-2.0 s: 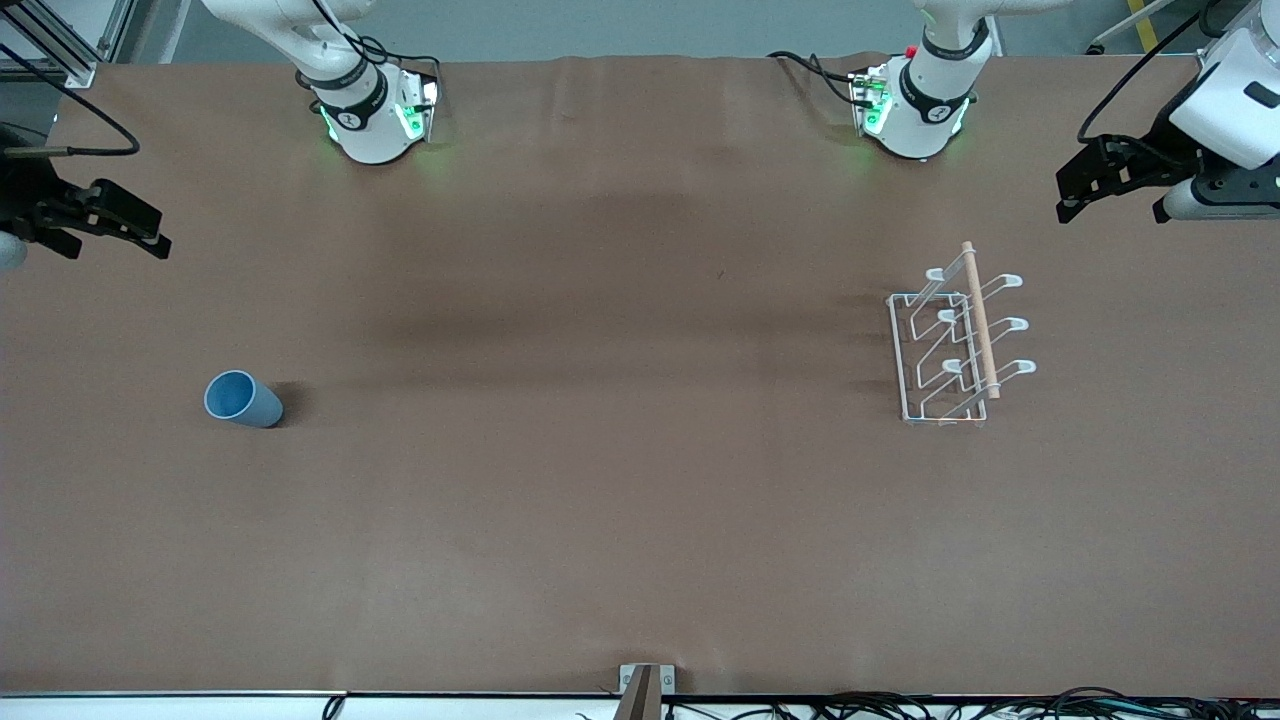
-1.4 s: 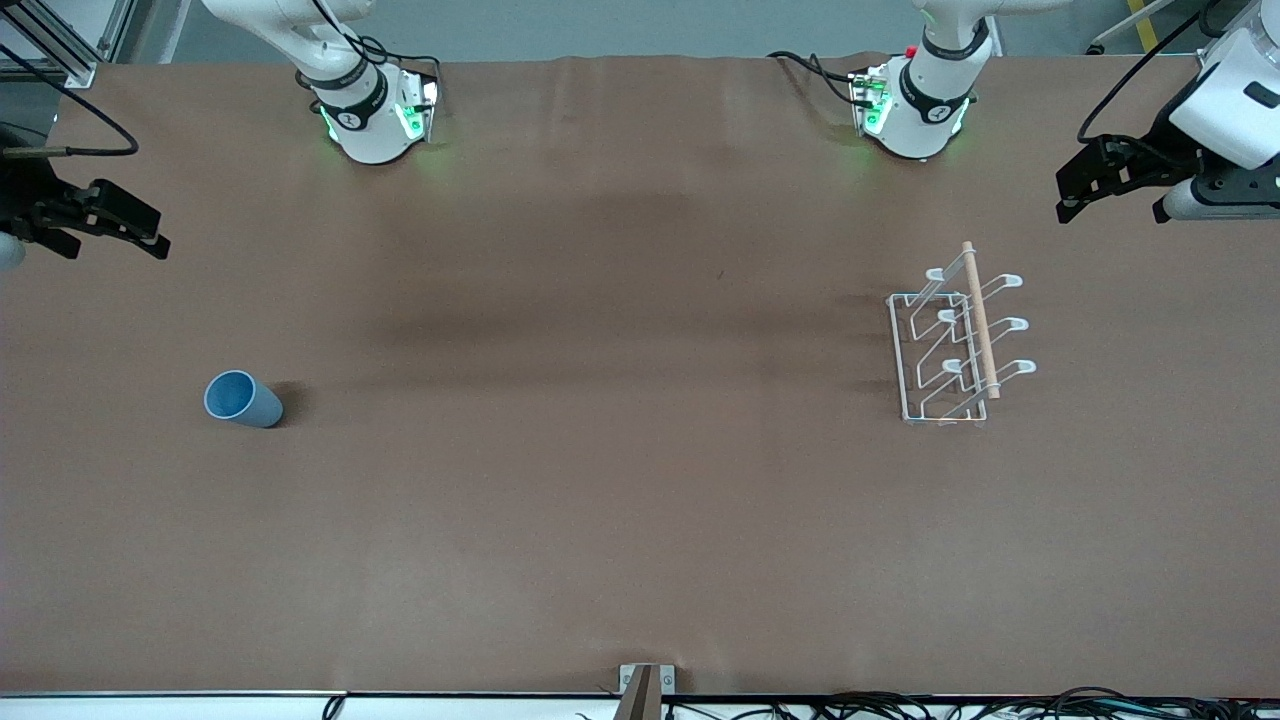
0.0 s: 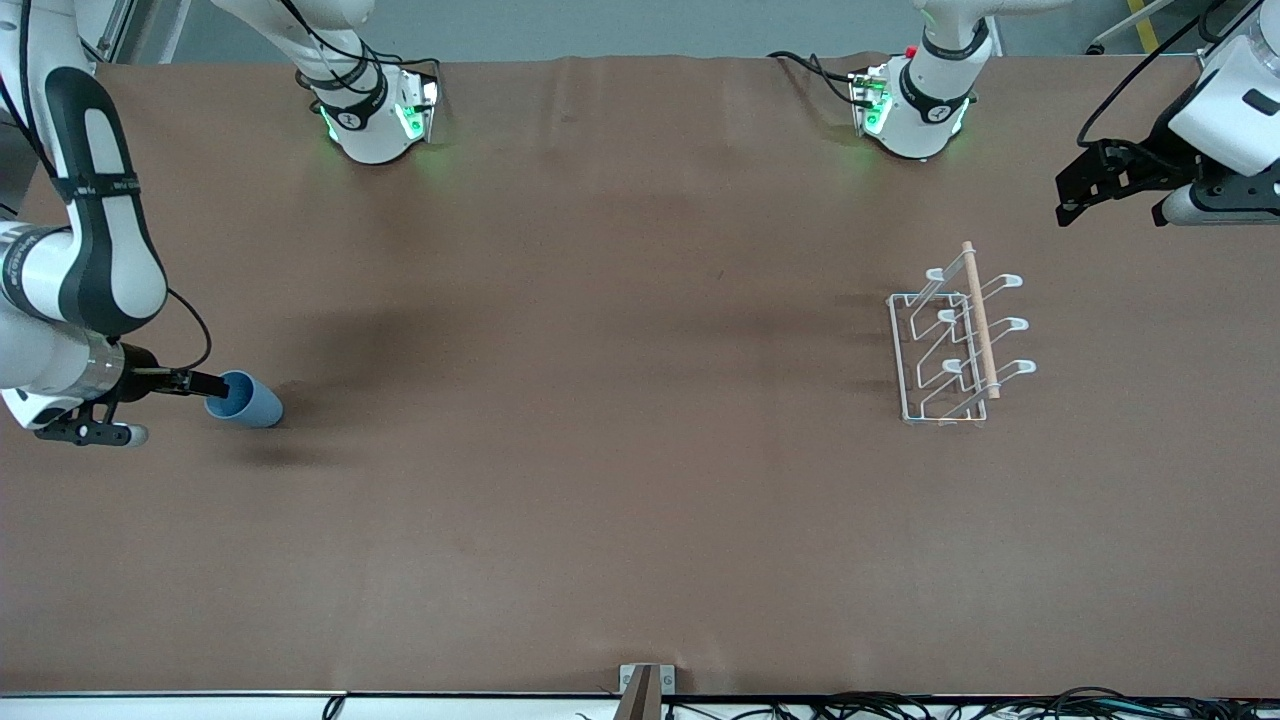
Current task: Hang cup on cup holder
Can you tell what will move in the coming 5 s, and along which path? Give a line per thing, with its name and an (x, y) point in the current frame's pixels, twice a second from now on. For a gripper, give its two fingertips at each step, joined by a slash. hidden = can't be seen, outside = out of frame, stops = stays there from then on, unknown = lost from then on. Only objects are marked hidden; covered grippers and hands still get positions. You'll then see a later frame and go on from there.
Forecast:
blue cup: (244, 400) (246, 400) (246, 399) (285, 379) (371, 348) (478, 320) (558, 300) (582, 291) (582, 279) stops
robot's left gripper: (1063, 219)/(1152, 219) (1062, 219)/(1151, 219) (1062, 219)/(1151, 219) (1061, 220)/(1149, 220) (1048, 218)/(1136, 221) (862, 207)/(944, 234) (658, 205)/(724, 251) (565, 235)/(619, 285) (569, 242)/(606, 296) (567, 253)/(599, 307) (568, 269)/(589, 315)
robot's right gripper: (170, 387)/(224, 391) (194, 395)/(241, 398) (220, 400)/(229, 400) (231, 386)/(234, 385) (364, 349)/(366, 348) (476, 320)/(478, 319) (550, 299)/(551, 298) (575, 290)/(575, 290) (575, 273)/(575, 272) stops

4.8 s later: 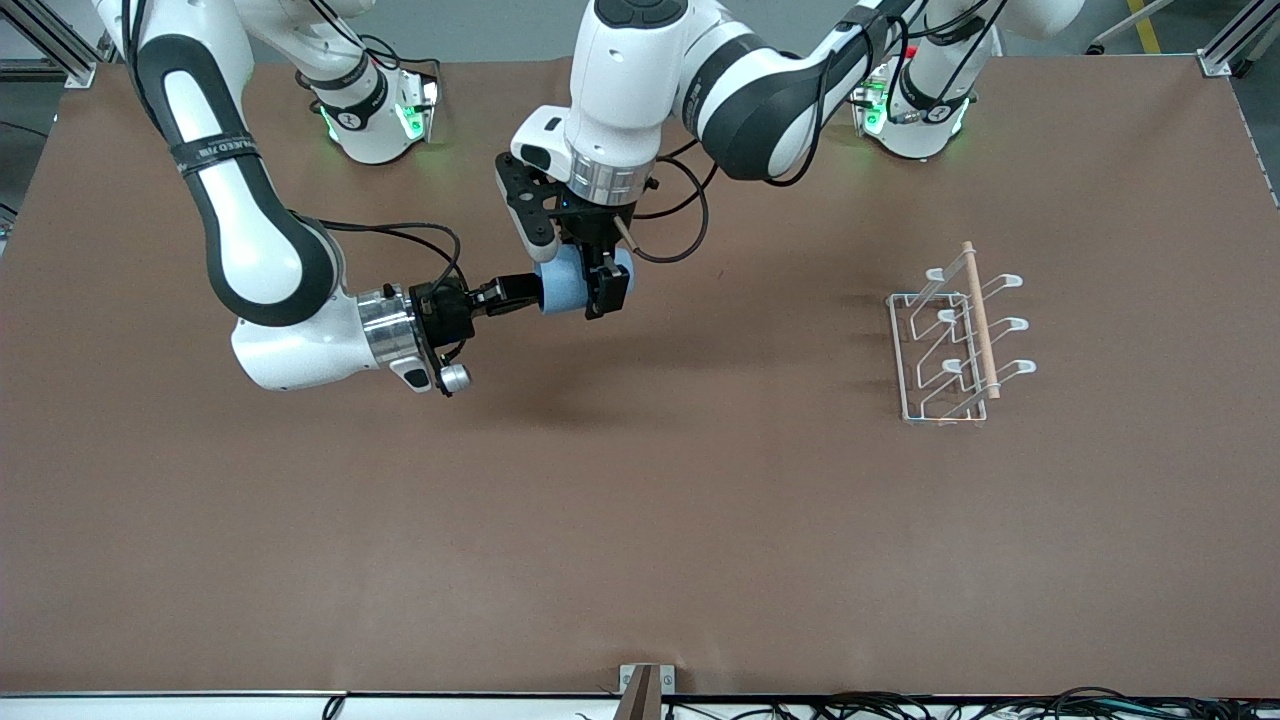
blue cup: (584, 278) (605, 290) (749, 332) (944, 355) (984, 352) (974, 350) (960, 352) (959, 351) (960, 350) stops
robot's left gripper: (566, 264)/(591, 316) (590, 280)/(611, 324) (741, 319)/(773, 363) (941, 336)/(980, 381) (994, 343)/(1015, 389) (994, 339)/(998, 385) (979, 340)/(981, 384) (977, 340)/(981, 383) (980, 341)/(984, 382) stops
robot's right gripper: (574, 275)/(575, 274) (571, 278)/(575, 273) (467, 328)/(491, 312) (266, 380)/(320, 357) (107, 378)/(182, 348) (79, 324)/(161, 310) (100, 261)/(179, 260) (99, 258)/(177, 259) (88, 259)/(166, 260) stops

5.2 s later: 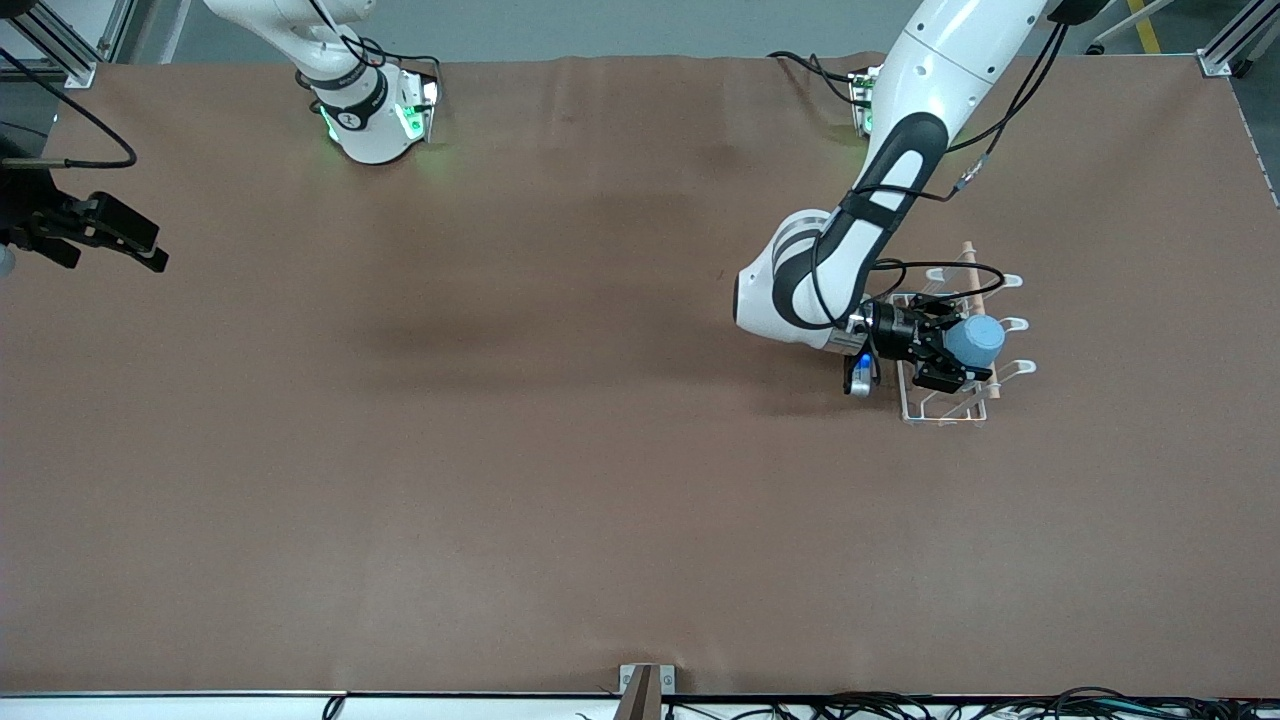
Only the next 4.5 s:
blue cup: (968, 342) (930, 378) stops
robot's left gripper: (987, 332)/(994, 374) (977, 333)/(985, 381) (939, 334)/(973, 375) (915, 339)/(983, 369) (971, 315)/(1064, 339) (1028, 268)/(1124, 277) (1038, 254)/(1126, 251) (1052, 236)/(1137, 225) (1076, 245)/(1159, 237) (1069, 244)/(1154, 238)

